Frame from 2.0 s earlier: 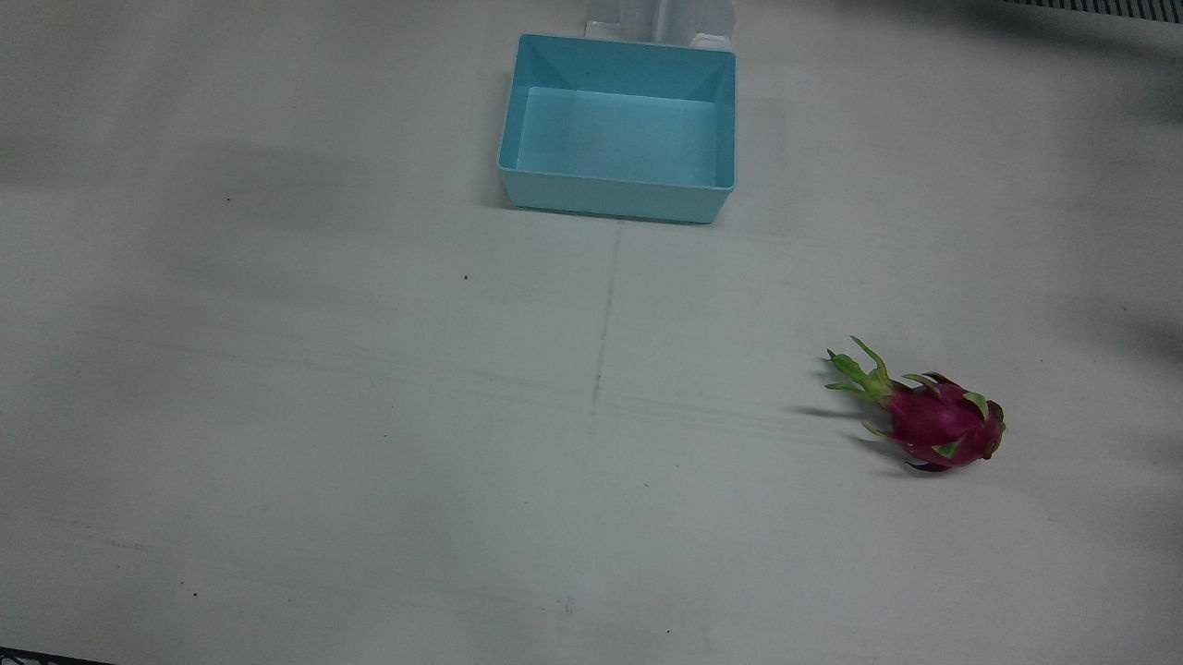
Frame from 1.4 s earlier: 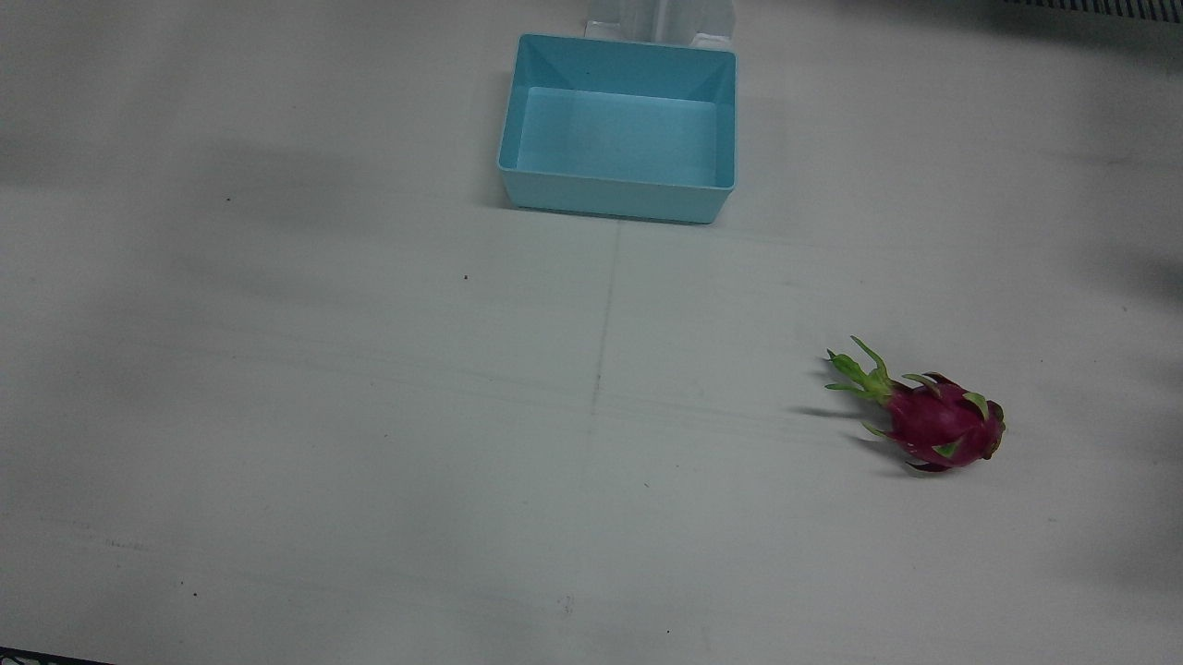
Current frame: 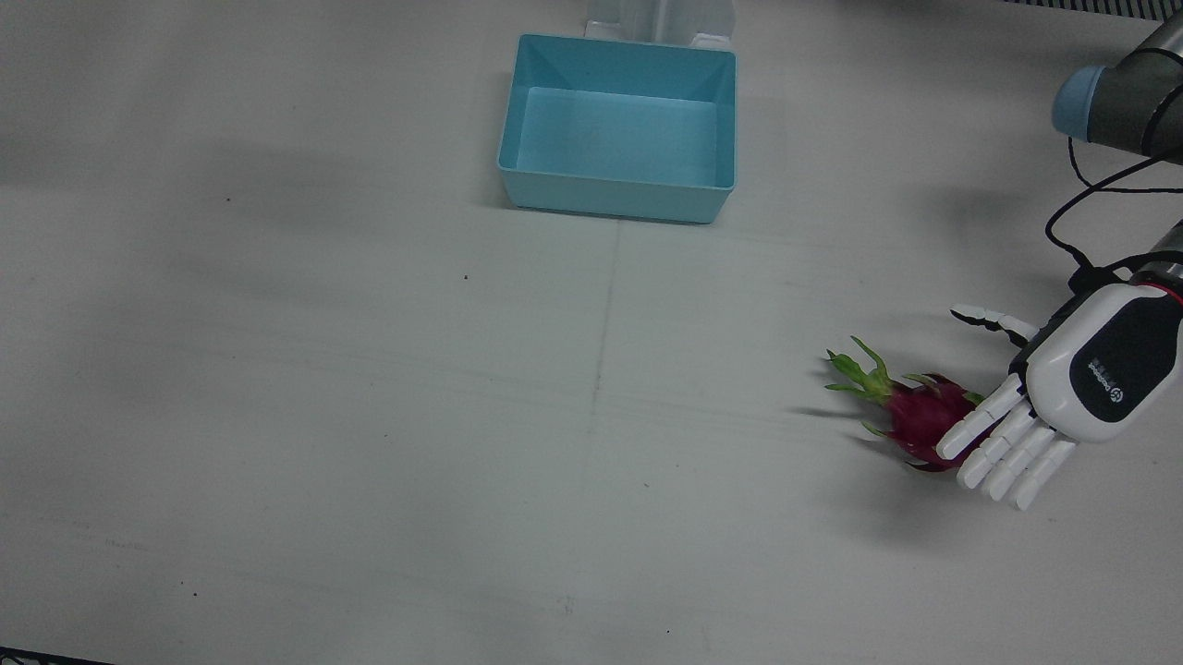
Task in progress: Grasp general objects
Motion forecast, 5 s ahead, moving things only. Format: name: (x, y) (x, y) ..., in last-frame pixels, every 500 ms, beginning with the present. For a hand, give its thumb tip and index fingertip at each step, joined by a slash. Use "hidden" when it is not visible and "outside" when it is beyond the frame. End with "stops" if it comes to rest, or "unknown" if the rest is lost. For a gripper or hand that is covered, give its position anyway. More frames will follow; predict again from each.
dragon fruit: (934, 417) (934, 417) (934, 417) (932, 420) (929, 428) (926, 425) (923, 417) (919, 408) (911, 403) stops
robot hand: (954, 310)/(941, 453) (959, 333)/(934, 456) (965, 356)/(927, 459) (968, 369)/(924, 465) (966, 361)/(931, 476) (959, 355)/(924, 478) (949, 349)/(910, 475) (939, 343)/(896, 472) (938, 339)/(883, 461) (934, 342)/(874, 450) (925, 350)/(870, 442)

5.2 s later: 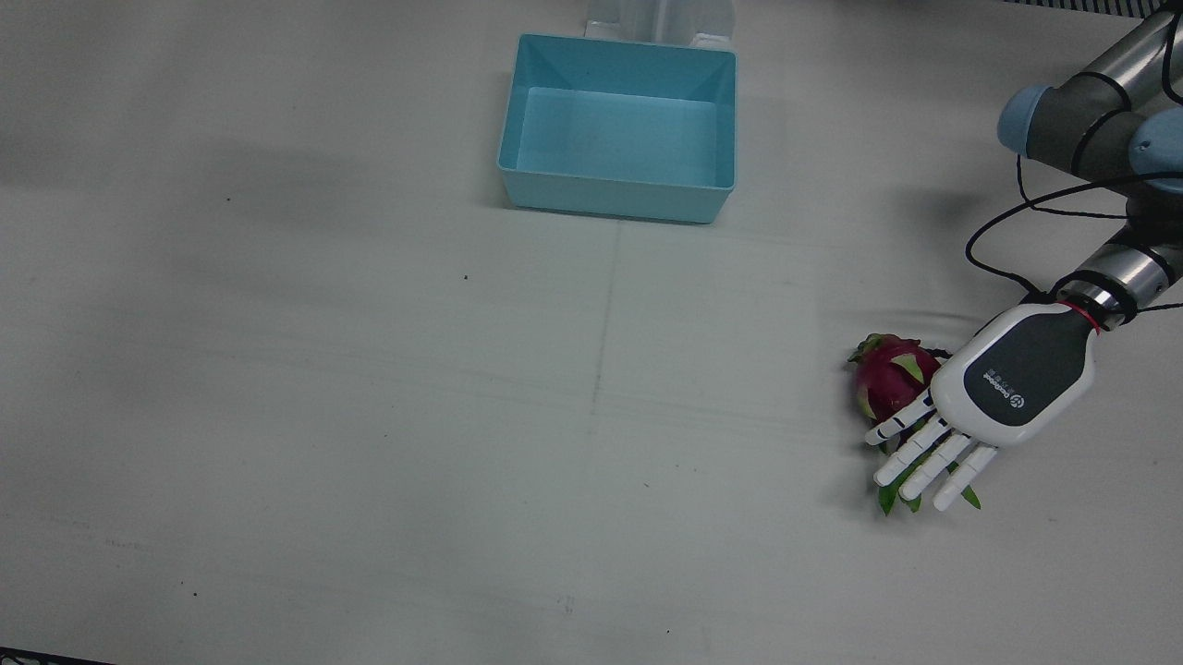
dragon fruit: (906, 401) (904, 398) (902, 395) (881, 336) (858, 273) (837, 204) (822, 116) (752, 51) (684, 25) (648, 58) (612, 92)
robot hand: (922, 353)/(869, 440) (921, 351)/(876, 434) (919, 349)/(883, 429) (908, 290)/(856, 370) (896, 226)/(826, 308) (884, 163)/(797, 239) (870, 103)/(768, 150) (800, 42)/(699, 84) (739, 2)/(632, 49) (721, 1)/(588, 62) (703, 0)/(544, 76)

